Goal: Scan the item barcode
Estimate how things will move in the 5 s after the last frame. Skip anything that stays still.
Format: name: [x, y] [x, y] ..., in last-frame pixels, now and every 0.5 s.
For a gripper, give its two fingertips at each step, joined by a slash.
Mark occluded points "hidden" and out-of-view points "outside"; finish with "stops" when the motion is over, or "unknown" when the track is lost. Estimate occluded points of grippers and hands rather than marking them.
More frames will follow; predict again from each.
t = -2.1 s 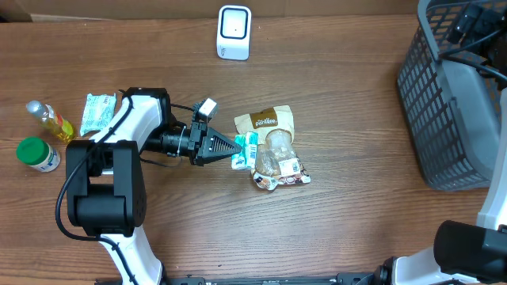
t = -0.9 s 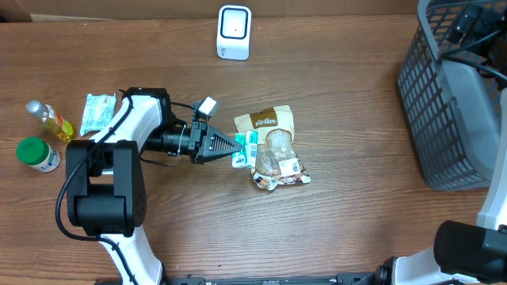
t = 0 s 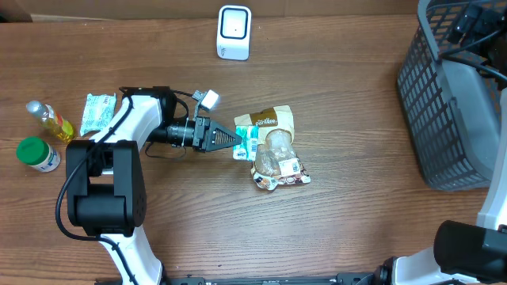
small teal tissue pack: [246, 143] [241, 146] [207, 88] hidden hidden [232, 18] [231, 19] [227, 17] [221, 20] hidden hidden
robot's left gripper: [241, 139]/[241, 139] [234, 144]/[234, 144] [201, 88]/[201, 88] [191, 21]/[191, 21] [218, 2]/[219, 2] [231, 15]/[231, 16] [230, 12]/[230, 12] [225, 16]/[225, 16] [216, 35]/[216, 35] [158, 64]/[158, 64] [110, 121]/[110, 121]

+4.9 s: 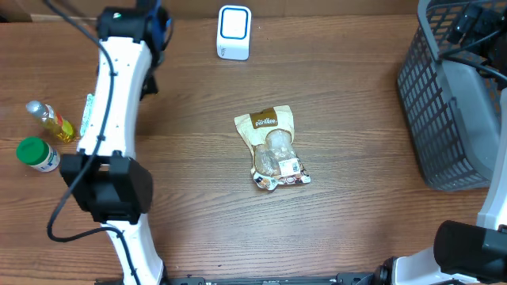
beige and brown snack pouch: [273, 147] [273, 147] [273, 147] [273, 147] [273, 147] [273, 147] [273, 147] [273, 147] [273, 147] [271, 148] [258, 150]
robot's left gripper: [117, 105]/[118, 105] [91, 152]/[92, 152] [85, 147]/[86, 147] [78, 153]/[97, 148] [144, 145]/[167, 136] [198, 140]/[221, 135] [234, 140]/[258, 139] [244, 138]/[270, 136] [245, 136]/[271, 135] [244, 140]/[268, 140] [236, 144]/[257, 144]

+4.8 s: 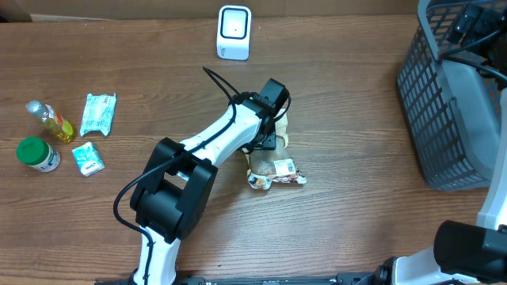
beige and brown snack pouch: [269, 149] [242, 152] [211, 154] [210, 154] [210, 154] [212, 155] [215, 158] [213, 160] [213, 160] [214, 159] [216, 157]
robot's left gripper: [241, 143]/[262, 143] [214, 149]/[234, 146] [183, 152]/[201, 145] [174, 136]/[179, 134] [179, 173]/[179, 173] [212, 180]/[213, 180] [234, 180]/[235, 180] [191, 167]/[220, 164] [177, 178]/[211, 170] [187, 181]/[216, 164] [186, 168]/[212, 152]

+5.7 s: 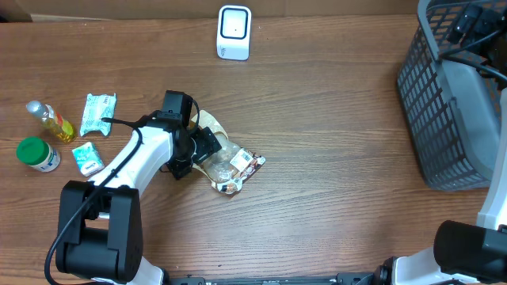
beige and brown snack pouch: [219, 154] [221, 154] [221, 156] [216, 165] [212, 165] [212, 165] [212, 165] [212, 165] [212, 166] [210, 167] [202, 148]
robot's left gripper: [191, 169]/[216, 149] [193, 169]/[213, 148] [193, 169]/[210, 151] [182, 169]/[202, 159] [177, 161]/[203, 150] [175, 163]/[204, 150] [178, 161]/[202, 151] [178, 163]/[203, 150] [180, 173]/[205, 159] [188, 172]/[199, 165] [190, 145]/[195, 143]

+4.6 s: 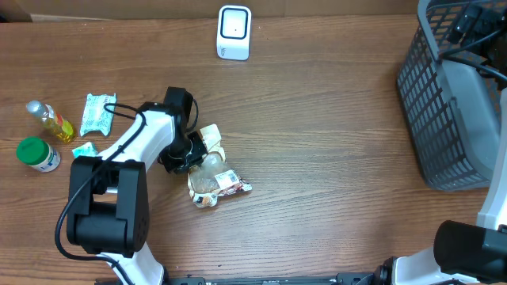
beige and brown snack pouch: [210, 167] [201, 144] [191, 120] [191, 112] [192, 108] [193, 107] [193, 110] [193, 110] [193, 111] [189, 127] [189, 131]
robot's left gripper: [191, 169]/[196, 166] [190, 138]/[195, 135] [172, 113]/[178, 111] [160, 96]/[167, 93] [169, 97]/[175, 94] [169, 103]/[177, 100] [170, 103]/[175, 102] [170, 103]/[172, 102] [169, 105]/[172, 103] [166, 109]/[174, 105] [162, 117]/[176, 111]

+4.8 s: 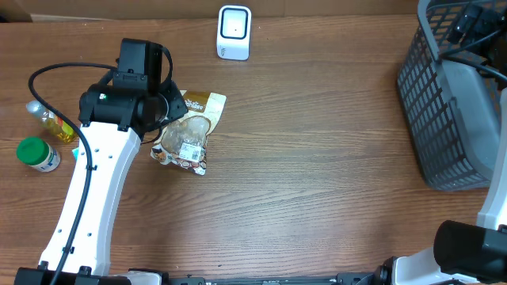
robot's left gripper: [164, 112]/[175, 107] [163, 128]/[178, 123] [162, 140]/[173, 138] [193, 160]/[195, 160] [168, 115]/[170, 114] [148, 138]/[150, 137] [164, 157]/[167, 156] [181, 174]/[182, 174] [152, 133]/[173, 123] [159, 137]/[177, 124] [167, 138]/[184, 126]

